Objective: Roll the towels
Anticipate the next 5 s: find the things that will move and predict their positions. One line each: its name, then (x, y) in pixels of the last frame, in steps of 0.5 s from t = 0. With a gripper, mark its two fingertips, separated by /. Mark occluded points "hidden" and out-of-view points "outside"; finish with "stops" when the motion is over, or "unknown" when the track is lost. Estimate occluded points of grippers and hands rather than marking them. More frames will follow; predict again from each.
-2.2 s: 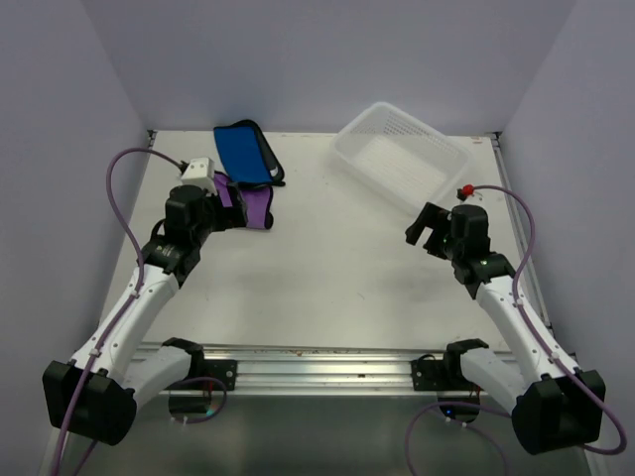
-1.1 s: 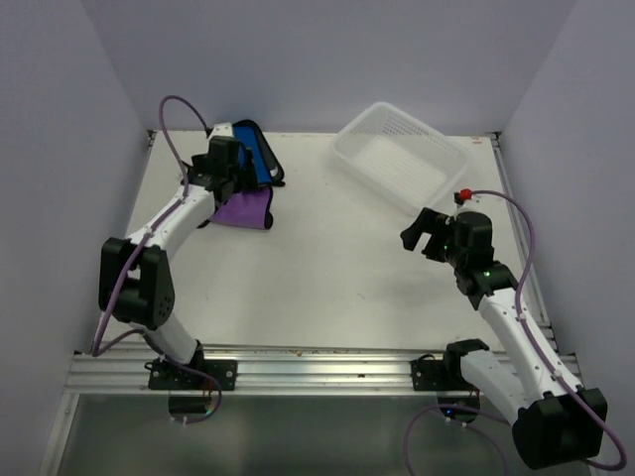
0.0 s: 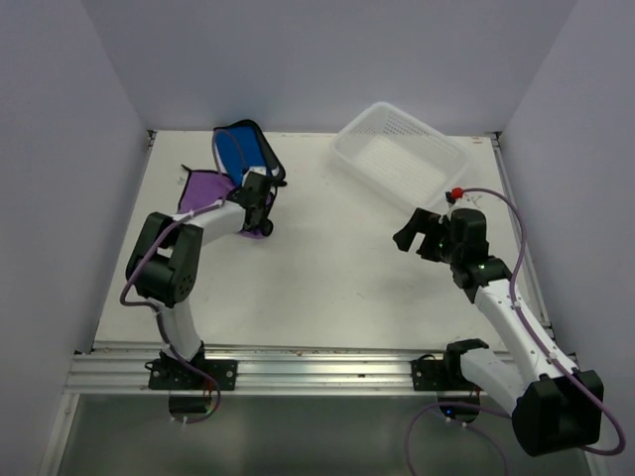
purple and grey towel: (226, 200) (283, 234) (325, 263) (333, 271) (333, 271) (333, 270) (332, 269) (332, 269) (331, 269) (332, 263) (334, 253)
robot's left gripper: (254, 222)/(254, 222) (313, 220)/(313, 220) (321, 261)/(349, 282) (290, 237)/(322, 244) (278, 208)/(300, 210) (280, 208)/(294, 209) (290, 207)/(290, 207) (294, 207)/(294, 207) (294, 206)/(294, 206) (288, 200)/(288, 200) (275, 190)/(275, 190)
robot's right gripper: (395, 237)/(423, 244) (395, 238)/(423, 244) (399, 240)/(427, 249) (398, 248)/(420, 256) (392, 256)/(407, 262) (387, 255)/(402, 259) (380, 257)/(396, 261) (376, 254)/(388, 257) (383, 257)/(383, 257) (386, 242)/(386, 242) (387, 235)/(387, 235)

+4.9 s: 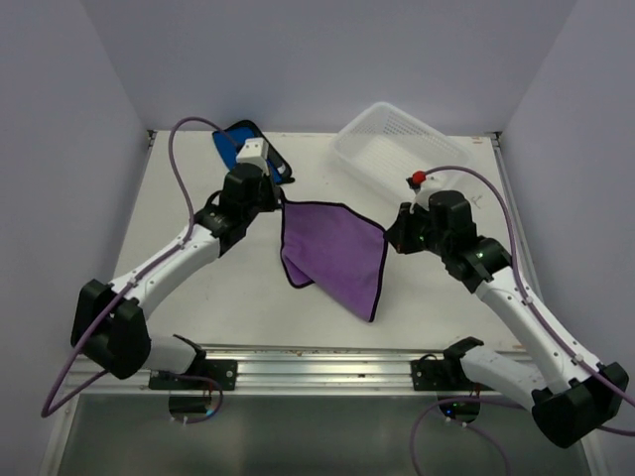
purple and grey towel: (334, 254) (332, 253) (329, 262) (327, 266) (337, 252) (338, 233) (327, 250) (320, 284) (327, 266) (331, 267) (332, 275)
robot's left gripper: (278, 190)/(278, 190) (259, 199)/(259, 199) (250, 204)/(250, 204) (263, 206)/(263, 206) (287, 184)/(287, 184) (279, 175)/(279, 175) (240, 204)/(240, 204) (256, 226)/(256, 226) (279, 201)/(279, 201) (270, 223)/(270, 223) (264, 235)/(264, 235)
robot's right gripper: (386, 234)/(386, 234) (391, 239)/(391, 239) (394, 251)/(394, 251) (383, 265)/(383, 265) (391, 221)/(391, 221) (390, 206)/(390, 206) (401, 240)/(401, 240) (384, 259)/(384, 259) (380, 223)/(380, 223) (388, 236)/(388, 236) (391, 255)/(391, 255)

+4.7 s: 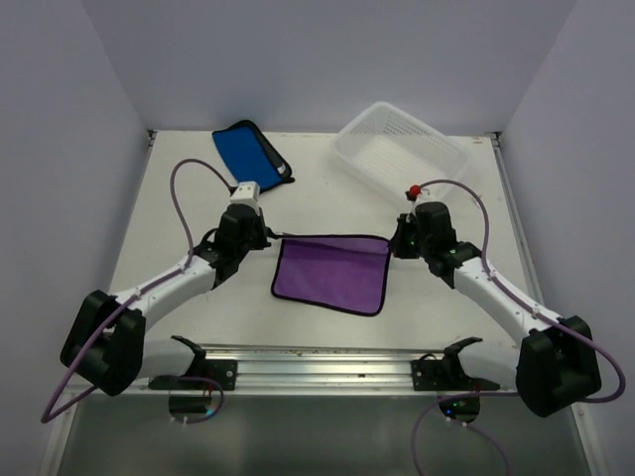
purple and grey towel: (332, 273) (332, 277) (332, 279) (332, 281) (333, 284) stops
robot's left gripper: (266, 230)/(266, 230) (263, 238)/(263, 238) (261, 236)/(261, 236) (258, 251)/(258, 251) (260, 259)/(260, 259) (260, 268)/(260, 268) (264, 278)/(264, 278) (258, 278)/(266, 278) (248, 268)/(269, 265) (282, 254)/(282, 254) (304, 254)/(304, 254)
robot's right gripper: (390, 244)/(390, 244) (391, 263)/(391, 263) (391, 266)/(391, 266) (391, 278)/(391, 278) (391, 290)/(391, 290) (390, 295)/(390, 295) (388, 299)/(390, 300) (383, 301)/(393, 301) (385, 293)/(393, 294) (375, 279)/(377, 279) (333, 265)/(335, 265)

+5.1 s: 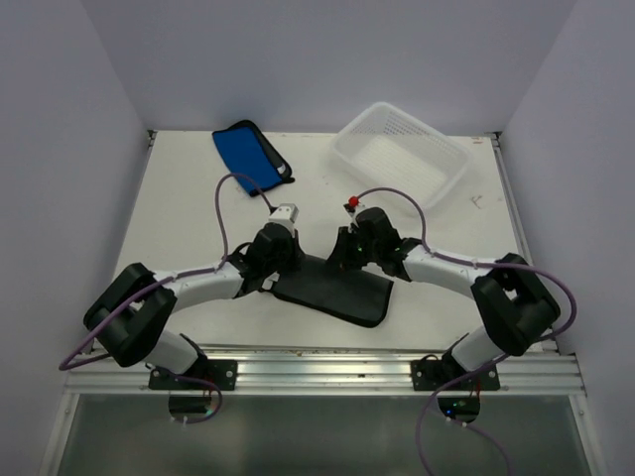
robot's left gripper: (304, 254)/(304, 254) (301, 252)/(301, 252) (299, 251)/(299, 251) (297, 251)/(297, 251) (295, 251)/(295, 251) (294, 252)/(294, 252) (292, 251)/(292, 251) (289, 253)/(289, 253) (283, 256)/(286, 255) (279, 253)/(289, 252) (280, 251)/(291, 250)
robot's right gripper: (327, 263)/(329, 263) (319, 264)/(321, 264) (318, 262)/(322, 262) (336, 263)/(339, 263) (363, 270)/(366, 270) (371, 275)/(377, 275) (378, 280)/(387, 280) (374, 269)/(387, 270) (382, 286)/(393, 288) (382, 300)/(393, 303) (380, 297)/(385, 299)

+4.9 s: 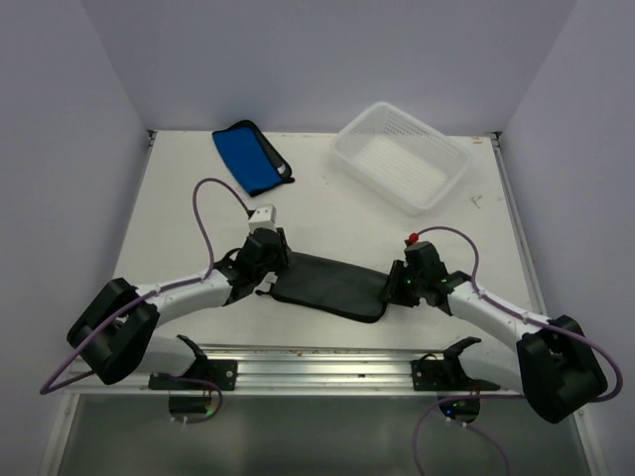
purple and grey towel: (331, 287) (332, 286) (333, 281) (330, 277) (325, 275) (316, 275) (311, 275) stops
robot's left gripper: (279, 251)/(290, 250) (284, 252)/(295, 252) (277, 256)/(289, 255) (273, 253)/(277, 253) (279, 264)/(279, 264) (281, 262)/(281, 262) (281, 264)/(281, 264) (282, 264)/(282, 264) (281, 264)/(281, 264) (269, 257)/(269, 257) (289, 244)/(289, 244)
robot's right gripper: (379, 297)/(386, 299) (382, 297)/(382, 297) (388, 281)/(388, 281) (385, 265)/(385, 265) (354, 263)/(354, 263) (312, 266)/(312, 266) (297, 270)/(297, 270) (291, 270)/(291, 270) (282, 267)/(294, 265) (303, 253)/(311, 253) (328, 254)/(330, 254)

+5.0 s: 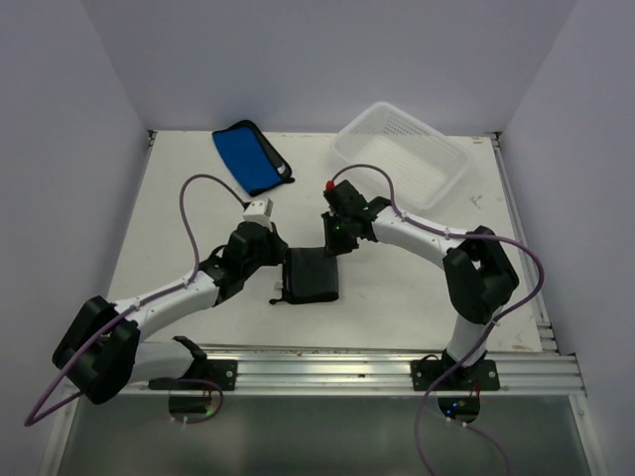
robot's left gripper: (286, 245)/(286, 245) (300, 253)/(300, 253) (289, 259)/(289, 259) (288, 260)/(288, 260) (288, 259)/(288, 259) (286, 260)/(286, 260) (288, 241)/(295, 242) (295, 246)/(302, 247) (296, 248)/(303, 249) (297, 250)/(304, 251) (317, 244)/(332, 247)
robot's right gripper: (327, 254)/(329, 254) (331, 251)/(333, 251) (332, 258)/(335, 258) (331, 248)/(335, 248) (339, 288)/(341, 288) (336, 287)/(340, 287) (332, 276)/(343, 276) (333, 288)/(346, 291) (328, 288)/(339, 291) (332, 293)/(334, 293) (329, 295)/(330, 295)

